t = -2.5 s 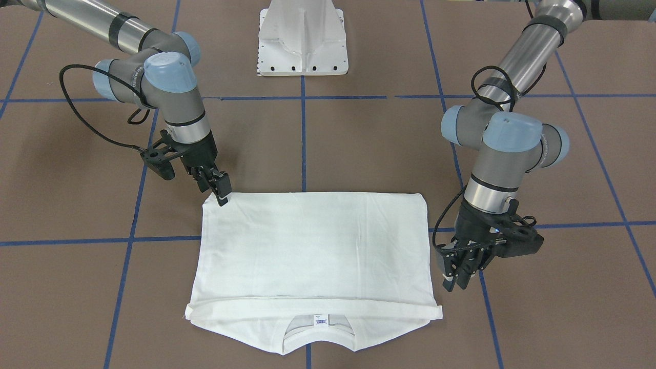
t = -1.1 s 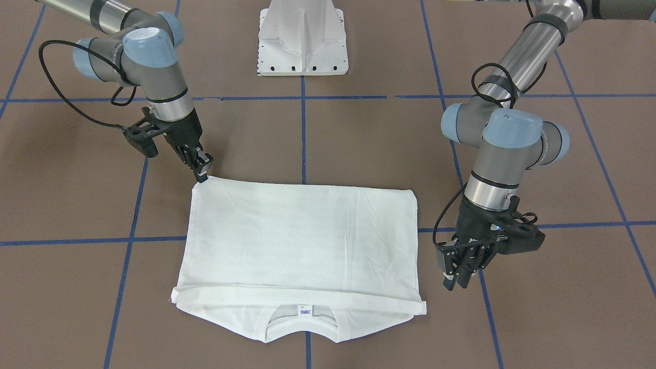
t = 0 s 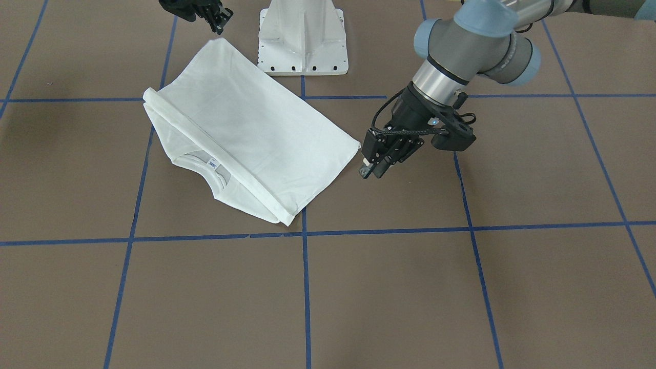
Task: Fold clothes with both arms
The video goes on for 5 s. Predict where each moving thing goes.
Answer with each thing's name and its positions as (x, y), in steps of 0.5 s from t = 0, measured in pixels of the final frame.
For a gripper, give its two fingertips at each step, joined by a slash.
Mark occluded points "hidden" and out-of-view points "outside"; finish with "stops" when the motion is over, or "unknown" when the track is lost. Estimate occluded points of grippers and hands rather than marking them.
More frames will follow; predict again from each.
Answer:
white T-shirt: (249, 136) (249, 136) (249, 136) (249, 136) (249, 136) (260, 149) (285, 182) (298, 199) (304, 208) (309, 214) (309, 214)
robot's left gripper: (375, 175)/(362, 175) (359, 147)/(344, 150) (358, 133)/(343, 139) (356, 133)/(342, 140) (357, 143)/(349, 147) (366, 163)/(366, 163) (385, 220)/(385, 221) (387, 291)/(386, 291) (388, 287)/(378, 290) (412, 233)/(400, 233) (431, 201)/(419, 200)
robot's right gripper: (220, 33)/(218, 32) (230, 48)/(211, 37) (221, 87)/(197, 75) (216, 103)/(190, 90) (216, 105)/(190, 92) (216, 106)/(191, 93) (217, 107)/(191, 94) (223, 107)/(197, 95) (246, 108)/(219, 98) (272, 113)/(237, 113) (274, 113)/(242, 119)

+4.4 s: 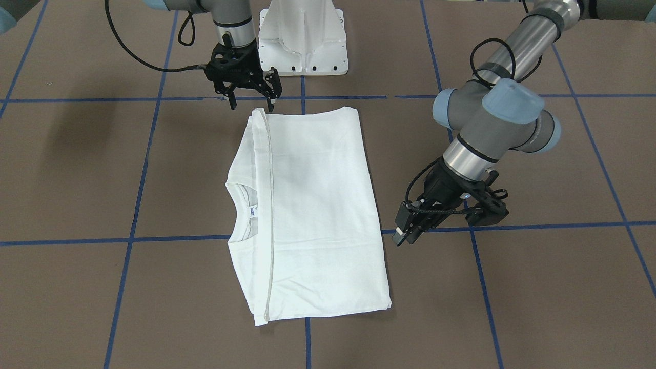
robot's left gripper: (406, 242)/(394, 243) (430, 203)/(418, 202) (433, 199)/(421, 199) (433, 199)/(421, 198) (431, 199)/(419, 199) (431, 199)/(419, 199) (436, 202)/(424, 202) stops
robot's right gripper: (270, 111)/(236, 109) (273, 113)/(241, 119) (267, 116)/(237, 122) (236, 121)/(205, 127) (231, 113)/(196, 116) (261, 117)/(229, 111) (263, 125)/(243, 110) (258, 128)/(245, 114) (254, 130)/(243, 117) stops

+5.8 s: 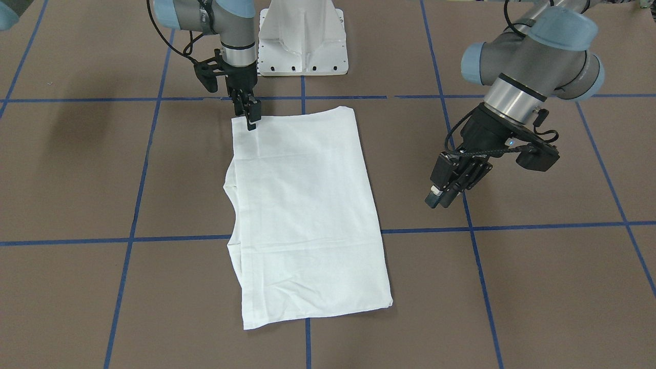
white T-shirt: (306, 215) (306, 215) (306, 215) (306, 214) (302, 209) (296, 202) (295, 200) (295, 199) (292, 193) (289, 188) (287, 182)
robot's left gripper: (441, 205)/(429, 205) (440, 205)/(429, 205) (441, 205)/(429, 205) (427, 194)/(415, 194) (375, 158)/(365, 157) (357, 126)/(347, 128) (355, 107)/(346, 109) (351, 100)/(341, 103) (344, 104)/(334, 108) (338, 106)/(336, 106) (330, 84)/(330, 84)
robot's right gripper: (251, 130)/(240, 116) (250, 129)/(242, 120) (248, 124)/(247, 124) (247, 121)/(246, 121) (238, 113)/(238, 112) (238, 106)/(237, 105) (238, 106)/(237, 105) (238, 105)/(237, 105) (238, 105)/(237, 105) (238, 105)/(237, 105) (236, 84)/(235, 83)

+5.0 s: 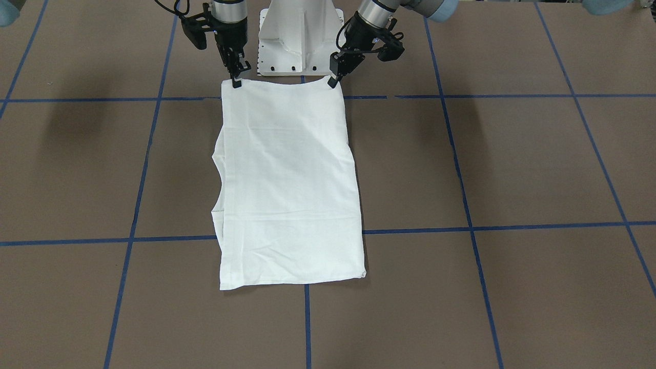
white T-shirt: (287, 182) (284, 180) (281, 178) (281, 190) (282, 200) (283, 204) (284, 208) stops
robot's left gripper: (331, 87)/(330, 87) (320, 64)/(320, 64) (326, 107)/(325, 107) (333, 158)/(332, 158) (341, 199)/(339, 199) (395, 240)/(372, 247) (422, 241)/(390, 246) (496, 220)/(459, 211) (591, 192)/(551, 179) (605, 176)/(565, 161) (593, 166)/(554, 149)
robot's right gripper: (237, 88)/(236, 87) (219, 69)/(218, 68) (219, 101)/(218, 100) (221, 153)/(220, 152) (230, 199)/(229, 198) (206, 248)/(188, 235) (154, 264)/(119, 245) (40, 235)/outside outside outside outside

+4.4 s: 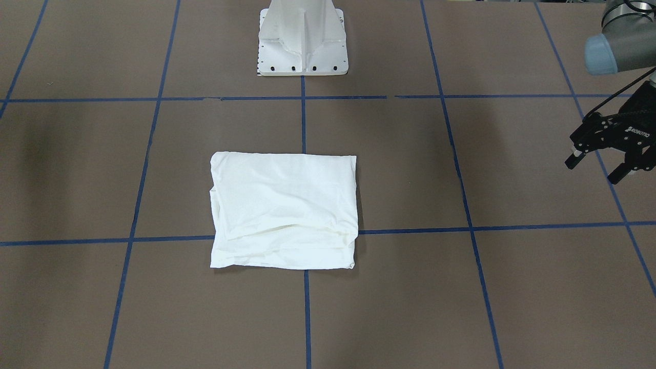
robot's left gripper: (608, 178)/(567, 163) (593, 167)/(554, 149) (651, 167)/(607, 152) outside outside stops

